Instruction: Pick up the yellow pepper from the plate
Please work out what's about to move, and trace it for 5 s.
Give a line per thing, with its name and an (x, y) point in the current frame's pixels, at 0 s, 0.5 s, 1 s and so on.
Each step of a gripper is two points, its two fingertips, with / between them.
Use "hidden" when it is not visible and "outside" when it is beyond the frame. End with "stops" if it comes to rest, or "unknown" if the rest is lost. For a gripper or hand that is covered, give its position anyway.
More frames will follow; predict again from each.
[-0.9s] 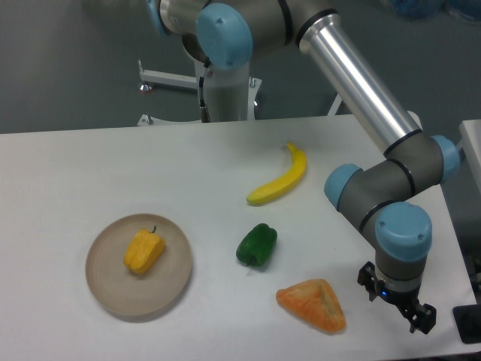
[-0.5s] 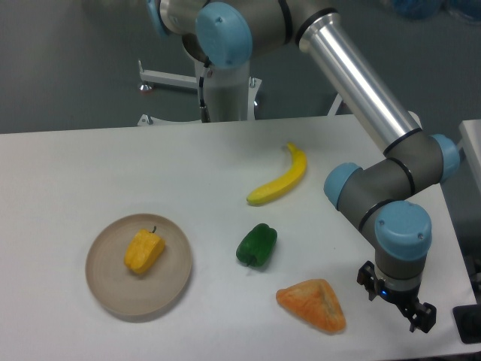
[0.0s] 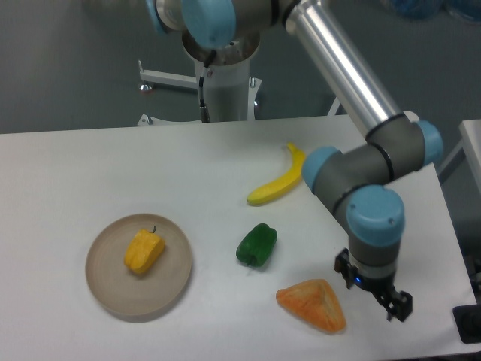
yellow bell pepper: (144, 251) (144, 251) (144, 251) (144, 251) (144, 251) (144, 251) (144, 251) (144, 251) (144, 251) (155, 251) (220, 241)
gripper: (391, 317)/(353, 287) (338, 277)/(300, 249) (288, 254)/(251, 228) (205, 241)/(163, 223) (176, 245)/(136, 229) (163, 247)/(126, 229) (161, 245)/(126, 226) (161, 248)/(129, 230) (154, 246)/(136, 235) (158, 246)/(143, 237) (249, 235)/(232, 226)

